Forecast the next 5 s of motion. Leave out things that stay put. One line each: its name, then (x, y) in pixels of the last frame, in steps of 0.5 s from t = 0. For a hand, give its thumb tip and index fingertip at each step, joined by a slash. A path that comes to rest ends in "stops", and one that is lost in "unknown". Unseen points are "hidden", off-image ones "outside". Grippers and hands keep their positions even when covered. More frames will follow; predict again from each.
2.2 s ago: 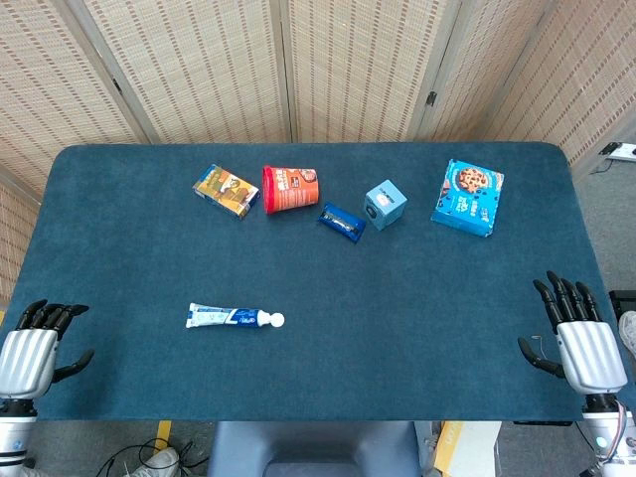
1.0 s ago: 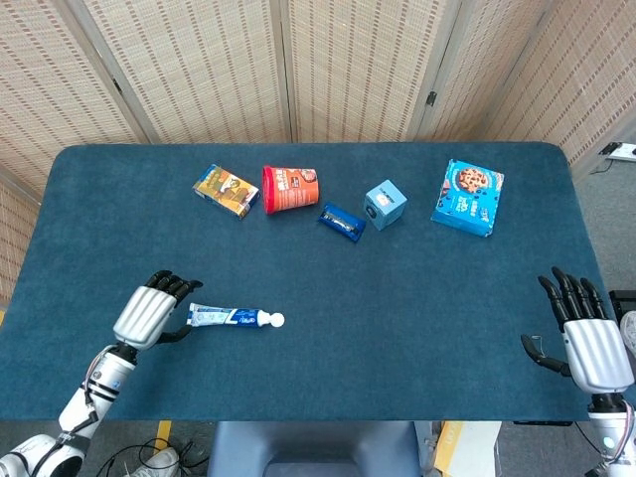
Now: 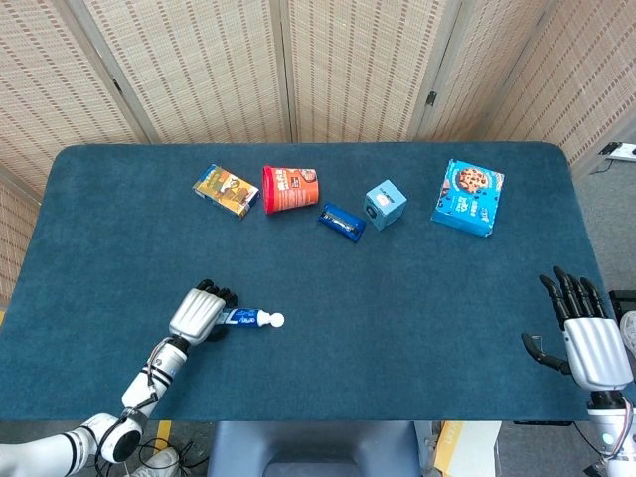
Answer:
blue and white toothpaste tube: (232, 317) (233, 317) (236, 307) (251, 295) (272, 294) (280, 300) (281, 305) (281, 307) (279, 310) (275, 305) (268, 295)
left robot hand: (228, 327)/(235, 303) (230, 325)/(237, 304) (230, 316)/(235, 298) (244, 304)/(250, 286) (270, 303)/(276, 283) (280, 309)/(287, 288) (280, 314)/(287, 294) (281, 316)/(288, 296) (280, 318)/(288, 299) (277, 313)/(284, 294) (270, 304)/(275, 284)
right robot hand: (523, 334)/(541, 275) (523, 334)/(541, 276) (508, 332)/(523, 273) (454, 326)/(457, 261) (384, 320)/(372, 249) (346, 313)/(326, 242) (337, 311)/(315, 241) (339, 314)/(311, 243) (340, 315)/(308, 243) (327, 321)/(303, 248) (314, 344)/(293, 260)

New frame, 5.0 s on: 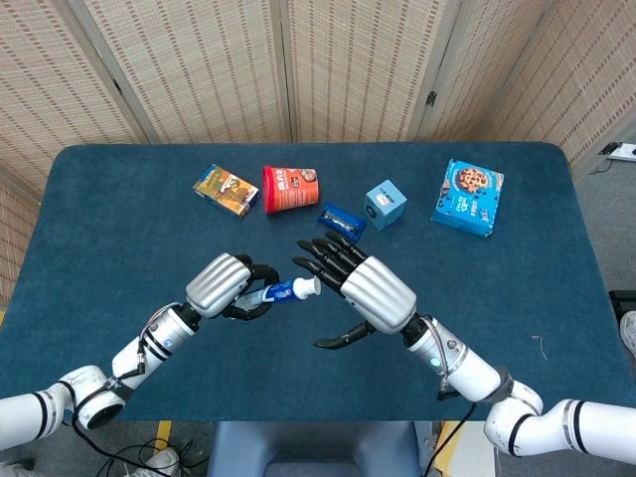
blue and white toothpaste tube: (268, 295) (270, 293) (272, 294) (273, 295) (276, 295) (275, 293) (274, 295) (262, 297) (248, 294) (241, 295) (240, 298)
left robot hand: (270, 304)/(275, 284) (273, 302)/(278, 280) (276, 303)/(281, 280) (278, 303)/(282, 280) (280, 303)/(284, 280) (279, 301)/(283, 279) (279, 302)/(282, 280) (258, 304)/(264, 286) (243, 303)/(249, 285) (238, 301)/(249, 262) (213, 290)/(218, 236)
right robot hand: (314, 344)/(293, 260) (292, 344)/(272, 260) (280, 341)/(259, 257) (274, 341)/(251, 256) (268, 341)/(244, 255) (266, 337)/(244, 251) (263, 338)/(240, 252) (302, 331)/(283, 240) (348, 317)/(339, 230) (369, 309)/(367, 225) (405, 309)/(410, 231)

